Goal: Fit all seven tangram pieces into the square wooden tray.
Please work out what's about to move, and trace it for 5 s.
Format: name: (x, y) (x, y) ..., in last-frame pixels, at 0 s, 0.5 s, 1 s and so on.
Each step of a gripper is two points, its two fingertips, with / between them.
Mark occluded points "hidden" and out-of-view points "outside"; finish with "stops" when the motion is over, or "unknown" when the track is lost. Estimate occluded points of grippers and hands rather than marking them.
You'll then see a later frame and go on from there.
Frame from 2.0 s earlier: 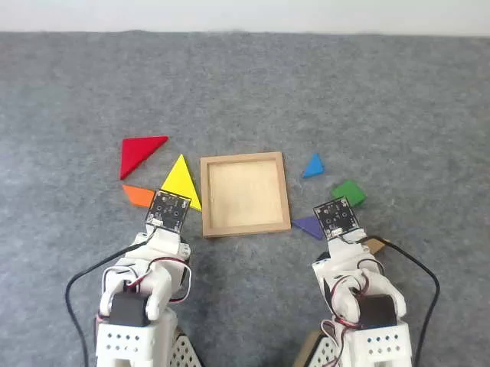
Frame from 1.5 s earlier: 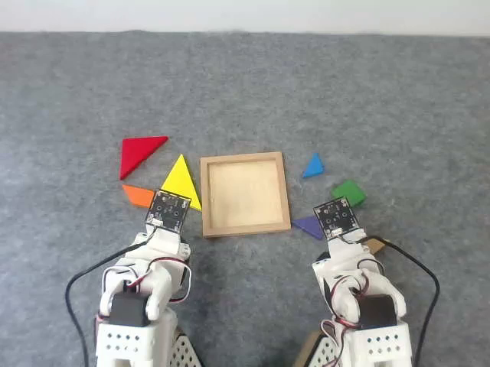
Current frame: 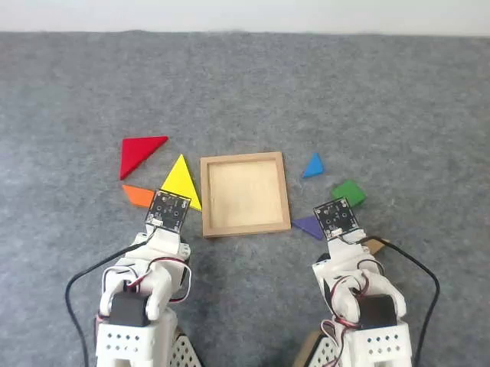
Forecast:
red triangle: (138, 151) (138, 151) (138, 151) (138, 151) (138, 151) (138, 151) (138, 151) (138, 151) (138, 151) (135, 149) (127, 143)
left gripper: (162, 239)/(168, 240) (129, 236)/(135, 236) (89, 214)/(98, 215) (80, 170)/(101, 174) (94, 159)/(116, 169) (108, 149)/(131, 165) (119, 141)/(143, 161) (122, 140)/(143, 161) (125, 139)/(143, 161) (122, 142)/(139, 160) (108, 149)/(128, 156)
right gripper: (334, 245)/(340, 243) (328, 249)/(334, 245) (328, 242)/(333, 238) (292, 213)/(297, 208) (292, 218)/(297, 213) (292, 223)/(297, 219) (292, 228)/(297, 223) stops

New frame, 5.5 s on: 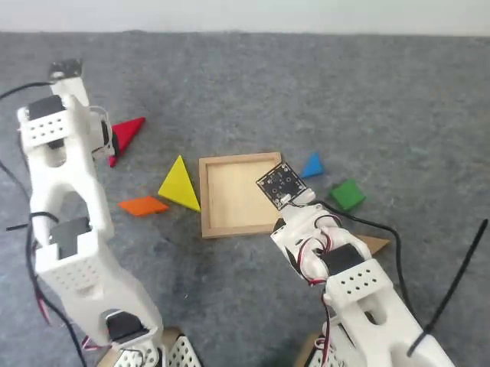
red triangle: (119, 138) (119, 138) (119, 138) (130, 150) (134, 157) stops
left gripper: (95, 155)/(116, 152) (86, 128)/(100, 125) (103, 134)/(115, 131) (110, 145)/(121, 142) (110, 158)/(121, 157) (116, 174)/(129, 176) (103, 169)/(134, 169) (100, 162)/(151, 155) (106, 168)/(152, 161) (107, 166)/(158, 157) (113, 165)/(161, 159)

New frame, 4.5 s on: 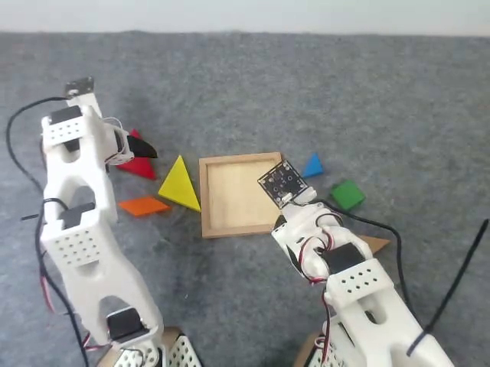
red triangle: (135, 158) (135, 158) (135, 158) (135, 158) (135, 158) (135, 158) (135, 158) (135, 156) (138, 154) (149, 152) (171, 152)
left gripper: (107, 166)/(158, 157) (113, 165)/(161, 159) (113, 163)/(158, 156) (113, 162)/(156, 155) (114, 163)/(157, 159) (114, 163)/(153, 161) (114, 162)/(151, 161) (115, 158)/(145, 155) (119, 151)/(138, 148) (132, 148)/(147, 146) (157, 146)/(171, 147)

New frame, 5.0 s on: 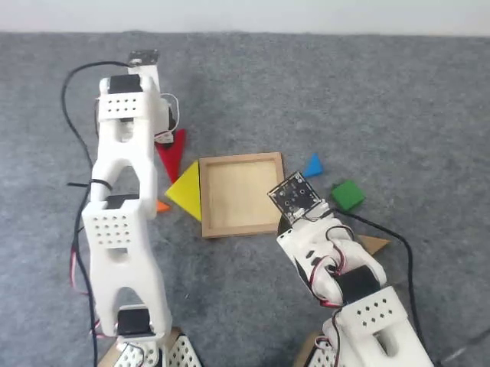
red triangle: (171, 152) (175, 152) (178, 152) (181, 151) (184, 157) (181, 151) (203, 167) (216, 184) (219, 191) (219, 194) (227, 192)
left gripper: (157, 146)/(171, 147) (164, 147)/(178, 148) (172, 147)/(184, 149) (176, 148)/(188, 150) (179, 158)/(191, 160) (177, 153)/(188, 155) (198, 170)/(208, 172) (211, 190)/(221, 191) (213, 198)/(223, 199) (214, 204)/(242, 208) (184, 195)/(228, 193)
right gripper: (297, 233)/(303, 229) (307, 226)/(313, 222) (316, 218)/(323, 215) (323, 212)/(330, 209) (324, 211)/(331, 209) (324, 211)/(331, 209) (329, 210)/(336, 208) (331, 209)/(338, 208) (331, 209)/(338, 208) (331, 210)/(338, 208) (327, 211)/(334, 210)

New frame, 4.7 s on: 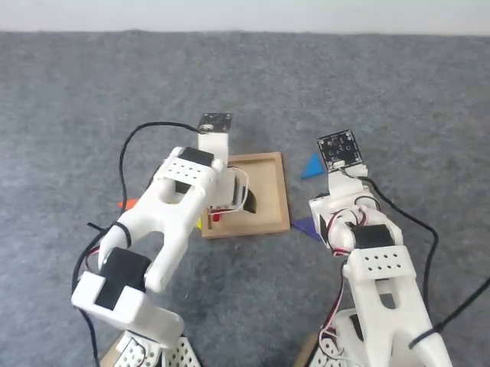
red triangle: (220, 194) (233, 191) (239, 190) (237, 191) (235, 192) (227, 195) (217, 198) (211, 200) (211, 200) (216, 206) (219, 209)
square wooden tray: (244, 195) (244, 195) (244, 195) (244, 195) (244, 195) (241, 197) (237, 199) (234, 200) (234, 200) (239, 203) (243, 205)
left gripper: (214, 206)/(255, 213) (164, 187)/(209, 179) (128, 184)/(171, 169) (112, 203)/(143, 194) (97, 222)/(114, 219) (93, 227)/(108, 224) (92, 227)/(106, 225) (95, 226)/(109, 224) (104, 225)/(117, 224) (111, 215)/(124, 215) (146, 217)/(167, 223)
right gripper: (331, 210)/(338, 209) (325, 212)/(331, 210) (311, 209)/(317, 207) (285, 200)/(291, 197) (259, 190)/(265, 186) (255, 191)/(260, 187) (255, 194)/(261, 191) (259, 195)/(265, 191) (264, 191)/(270, 188) (272, 189)/(278, 187) (277, 189)/(283, 187)

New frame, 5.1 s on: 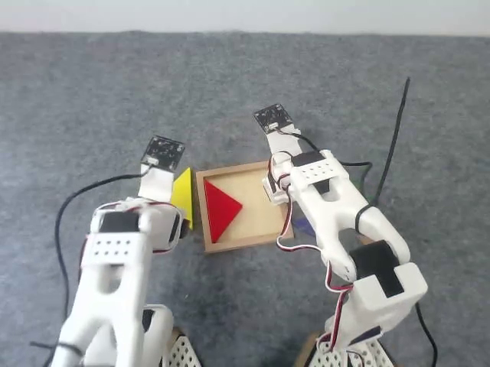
left gripper: (155, 219)/(178, 226) (154, 206)/(179, 222) (147, 198)/(166, 222) (150, 191)/(169, 215) (154, 191)/(185, 208) (156, 197)/(198, 203) (155, 198)/(199, 198) (148, 195)/(188, 196) (152, 196)/(190, 194) (161, 196)/(198, 197) (165, 197)/(203, 196)

